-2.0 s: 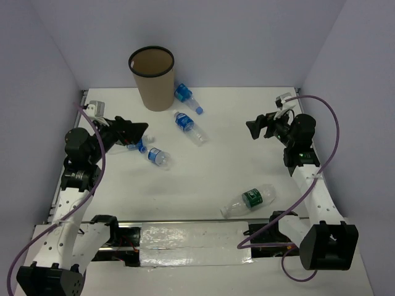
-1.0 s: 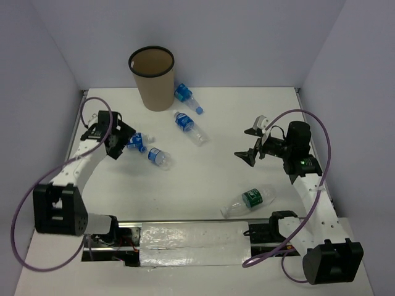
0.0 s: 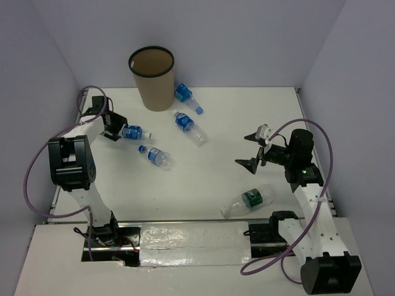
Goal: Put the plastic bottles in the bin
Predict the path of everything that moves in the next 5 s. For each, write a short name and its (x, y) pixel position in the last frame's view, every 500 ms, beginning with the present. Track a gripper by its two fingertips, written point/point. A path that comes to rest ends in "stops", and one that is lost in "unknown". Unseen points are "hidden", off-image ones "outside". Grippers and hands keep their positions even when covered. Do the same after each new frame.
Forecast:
blue-label bottle with white cap: (127, 131) (136, 54) (146, 32) (156, 44) hidden hidden hidden hidden hidden hidden hidden
green-label clear bottle: (249, 200) (249, 200) (249, 200) (249, 200) (249, 200) (248, 200) (242, 186) (232, 158) (222, 142) (219, 129) (156, 51)
robot's left gripper: (120, 136)/(126, 124) (129, 42)/(142, 36) (134, 29)/(150, 27) (147, 46)/(168, 47) (154, 40)/(177, 44) (164, 81)/(182, 79) (159, 104)/(173, 103) (184, 119)/(193, 120) (206, 118)/(215, 120) (209, 108)/(215, 109) (139, 35)/(148, 32)
robot's right gripper: (235, 159)/(244, 137) (236, 161)/(245, 139) (236, 161)/(245, 140) (237, 164)/(246, 144) (238, 185)/(234, 163) (245, 212)/(237, 190) (238, 203)/(236, 188) (220, 154)/(224, 143) (207, 136)/(212, 129) (213, 132)/(223, 118) (231, 137)/(241, 119)

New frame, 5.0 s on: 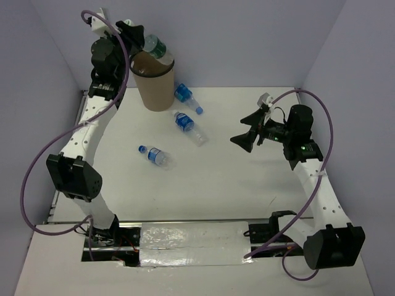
green-label clear bottle: (152, 45) (152, 55) (154, 73) (155, 73) (155, 73) (155, 73) (155, 73) (155, 73) (155, 73) hidden hidden
blue-label bottle with white cap: (190, 128) (190, 128) (190, 128) (186, 128) (184, 130) (187, 130) (196, 112) (205, 105) (200, 110) (184, 94) (164, 65)
robot's left gripper: (134, 29)/(142, 26) (137, 44)/(152, 40) (134, 38)/(155, 35) (146, 85)/(163, 80) (152, 114)/(165, 106) (156, 127)/(168, 118) (174, 128)/(184, 118) (180, 121)/(187, 113) (183, 110)/(193, 105) (193, 104)/(201, 103) (147, 46)/(160, 43)
robot's right gripper: (231, 138)/(240, 120) (227, 134)/(237, 121) (196, 126)/(209, 116) (193, 134)/(206, 125) (194, 139)/(204, 132) (198, 147)/(208, 139) (202, 130)/(211, 123) (207, 131)/(215, 127) (204, 134)/(211, 129) (203, 139)/(211, 132) (222, 131)/(229, 118)

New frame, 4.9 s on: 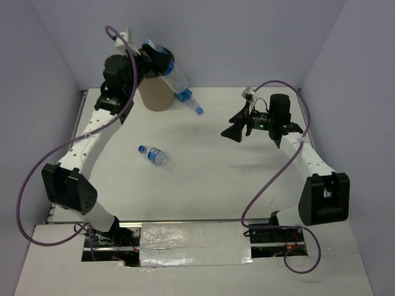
green-label clear bottle: hidden (155, 73) (162, 69) (162, 69) (162, 69) (162, 69) (162, 69) (162, 69) (162, 69) (162, 69) hidden
blue-label bottle with white cap: (168, 68) (138, 44) (150, 68) (149, 68) (149, 68) (149, 68) (149, 68) (149, 68) (149, 68) (149, 68) hidden
bright blue-label bottle with light blue cap: (188, 98) (188, 98) (188, 98) (188, 98) (188, 98) (186, 98) (190, 98) (208, 94) (204, 94) (204, 94) (188, 80)
robot's left gripper: (158, 57)/(171, 55) (129, 37)/(142, 32) (129, 47)/(148, 41) (123, 37)/(141, 31) (129, 63)/(145, 56) (125, 70)/(142, 64) (127, 73)/(142, 67) (163, 84)/(174, 78) (187, 90)/(198, 82) (199, 83)/(200, 83) (178, 62)/(178, 62)
robot's right gripper: (221, 133)/(228, 121) (218, 114)/(227, 103) (194, 88)/(208, 78) (188, 109)/(200, 99) (193, 113)/(203, 102) (190, 115)/(196, 106) (199, 114)/(202, 108) (215, 107)/(220, 103) (213, 112)/(217, 108) (213, 114)/(216, 110) (223, 111)/(233, 97)

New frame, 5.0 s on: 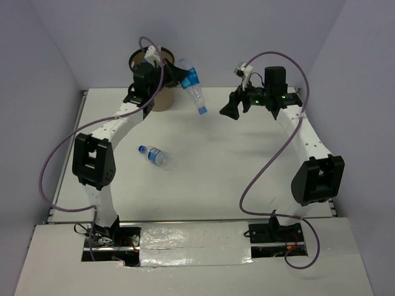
bright blue-label bottle with light blue cap: (192, 84) (134, 25) (149, 43) (158, 50) (155, 50) stops
small bottle with dark blue cap: (156, 157) (156, 157) (156, 157) (156, 157) (156, 157) (154, 154) (164, 146) (171, 126) (176, 118) (180, 112) (179, 110)
robot's left gripper: (186, 71)/(186, 71) (124, 14)/(124, 13) (138, 29)/(139, 29) (142, 42)/(162, 44) (113, 21)/(140, 21) (97, 81)/(116, 70) (114, 116)/(125, 105) (153, 122)/(156, 112) (162, 121)/(162, 111) (173, 109)/(176, 103) (178, 110)/(184, 105)
robot's right gripper: (220, 112)/(229, 98) (225, 118)/(234, 102) (223, 121)/(232, 107) (197, 146)/(199, 127) (161, 162)/(166, 142) (154, 159)/(162, 143) (166, 166)/(171, 154) (178, 133)/(183, 123) (180, 131)/(186, 122) (182, 126)/(189, 118) (179, 127)/(185, 119)

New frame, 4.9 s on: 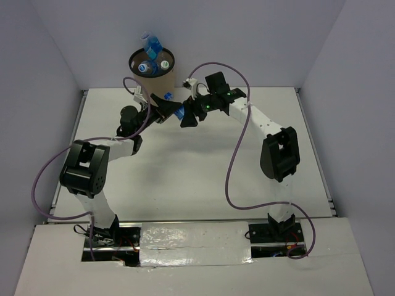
small bottle with dark blue cap: (180, 110) (177, 109) hidden hidden (137, 59) stops
robot's left gripper: (176, 109)/(181, 103) (177, 105)/(185, 101) (124, 36)/(140, 31) (113, 33)/(129, 28) (127, 43)/(142, 41) (129, 46)/(146, 45) (124, 38)/(144, 36) (118, 26)/(141, 27) (160, 63)/(175, 68) (142, 100)/(159, 110) (140, 109)/(157, 118)
robot's right gripper: (180, 126)/(186, 118) (179, 128)/(186, 116) (214, 115)/(222, 99) (220, 117)/(225, 106) (222, 119)/(227, 108) (221, 121)/(226, 110) (221, 121)/(226, 111) (225, 122)/(236, 108) (240, 123)/(259, 111) (253, 143)/(276, 131) (252, 147)/(274, 137)

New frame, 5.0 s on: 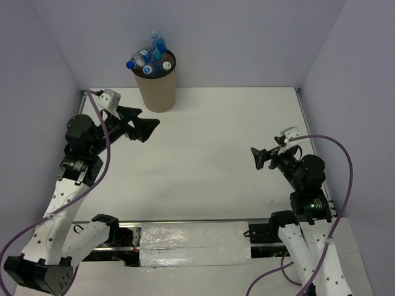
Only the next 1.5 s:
robot's left gripper: (141, 110)/(158, 119) (133, 108)/(151, 117) stops

